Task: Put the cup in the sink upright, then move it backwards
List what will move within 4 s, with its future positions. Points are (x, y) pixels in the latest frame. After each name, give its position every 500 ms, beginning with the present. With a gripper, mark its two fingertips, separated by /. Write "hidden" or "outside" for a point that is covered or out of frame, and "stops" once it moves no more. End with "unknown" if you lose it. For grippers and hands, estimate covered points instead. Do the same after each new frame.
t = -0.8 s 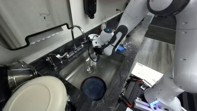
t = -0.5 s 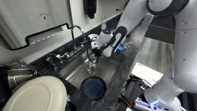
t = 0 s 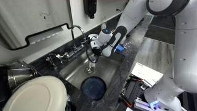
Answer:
gripper: (95, 56)/(95, 56) (97, 51)/(97, 51) (103, 49)/(103, 49) (107, 46)/(107, 46) (108, 46)/(108, 46) (106, 45)/(109, 46) (94, 43)/(104, 44) (89, 44)/(100, 43) (80, 56)/(90, 50)

